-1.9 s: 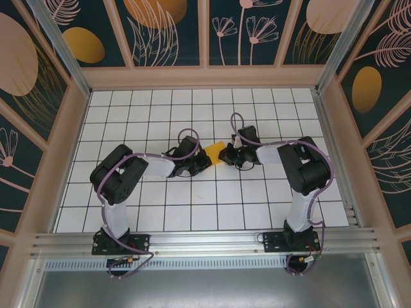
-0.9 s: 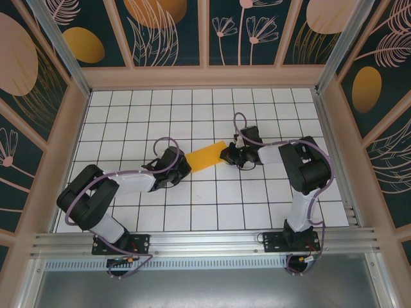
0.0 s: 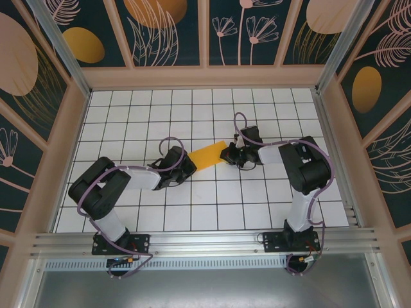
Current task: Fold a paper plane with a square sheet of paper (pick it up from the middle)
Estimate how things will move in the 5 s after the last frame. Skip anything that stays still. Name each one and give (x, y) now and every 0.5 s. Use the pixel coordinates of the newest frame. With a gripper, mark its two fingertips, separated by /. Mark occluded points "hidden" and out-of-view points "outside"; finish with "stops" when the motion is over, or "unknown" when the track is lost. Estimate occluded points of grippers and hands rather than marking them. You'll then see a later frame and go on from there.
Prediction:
robot's left gripper: (194, 168)/(194, 168) (191, 163)/(192, 163) (197, 166)/(197, 166) (197, 166)/(198, 166) (197, 166)/(197, 166) (197, 166)/(197, 166) (197, 162)/(198, 162) (165, 151)/(174, 144) (147, 155)/(165, 143) (143, 156)/(162, 144) (148, 156)/(166, 145)
robot's right gripper: (221, 158)/(221, 158) (221, 158)/(221, 158) (221, 157)/(221, 157) (212, 160)/(212, 160) (207, 163)/(208, 163) (231, 150)/(231, 150) (234, 140)/(234, 141) (206, 153)/(207, 153) (195, 155)/(195, 155) (192, 157)/(192, 157) (207, 165)/(212, 165)

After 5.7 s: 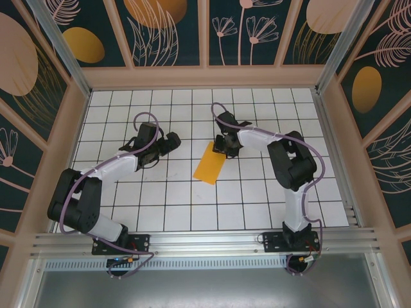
folded orange paper: (211, 163) (204, 158) stops
robot's left gripper: (159, 151)/(176, 141) (169, 154)/(183, 143) (166, 159)/(181, 147) (157, 160)/(171, 146) (156, 161)/(170, 147) (156, 162)/(170, 148) (156, 162)/(171, 148) (157, 162)/(172, 149) (162, 159)/(175, 147) (184, 156)/(191, 148) (196, 157)/(201, 151)
robot's right gripper: (217, 150)/(225, 153) (207, 143)/(213, 144) (200, 154)/(211, 154) (190, 170)/(206, 165) (192, 174)/(208, 167) (195, 172)/(208, 168) (195, 171)/(208, 168) (195, 171)/(208, 168) (197, 170)/(208, 168) stops

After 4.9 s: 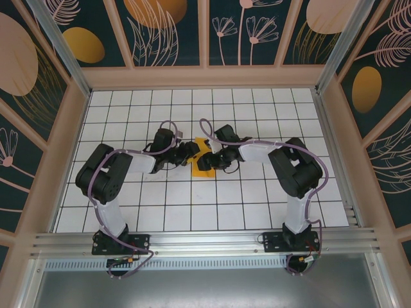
robot's left gripper: (196, 156)/(201, 151) (197, 157)/(201, 153) (197, 157)/(200, 154) (196, 158)/(200, 155) (201, 167)/(204, 165) (208, 160)/(211, 156) stops
robot's right gripper: (199, 168)/(208, 168) (197, 167)/(208, 166) (207, 148)/(210, 149) (211, 149)/(213, 149) (211, 149)/(213, 149) (211, 149)/(213, 149) (210, 142)/(216, 144) (213, 155)/(219, 157) (211, 156)/(215, 158) (213, 157)/(213, 158) (215, 158)/(215, 158)

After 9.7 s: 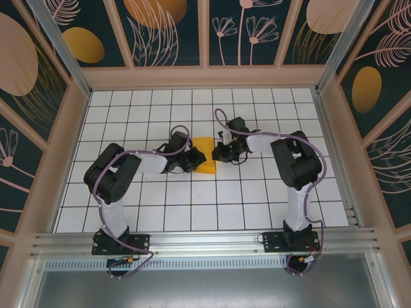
robot's right gripper: (213, 159)/(214, 159) (213, 159)/(215, 159) (213, 157)/(214, 158) (206, 163)/(207, 163) (208, 171)/(209, 171) (212, 174)/(212, 174) (208, 164)/(209, 164) (210, 168)/(211, 169) (216, 176)/(217, 176) (213, 170)/(213, 170) (214, 172)/(214, 172)

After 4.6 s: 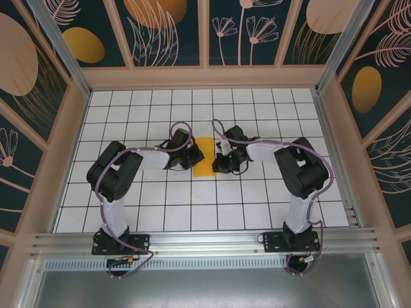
robot's left gripper: (201, 158)/(202, 158) (203, 157)/(204, 156) (209, 165)/(209, 164) (208, 166)/(209, 166) (203, 163)/(204, 162) (196, 159)/(197, 158) (185, 150)/(186, 150) (200, 156)/(201, 156) (198, 158)/(199, 158) stops
robot's right gripper: (213, 171)/(214, 171) (214, 172)/(214, 172) (214, 172)/(214, 172) (215, 172)/(215, 172) (215, 173)/(215, 173) (215, 172)/(215, 173) (215, 172)/(215, 172) (214, 172)/(215, 172) (207, 160)/(208, 160) (207, 165)/(207, 165) (212, 171)/(212, 171)

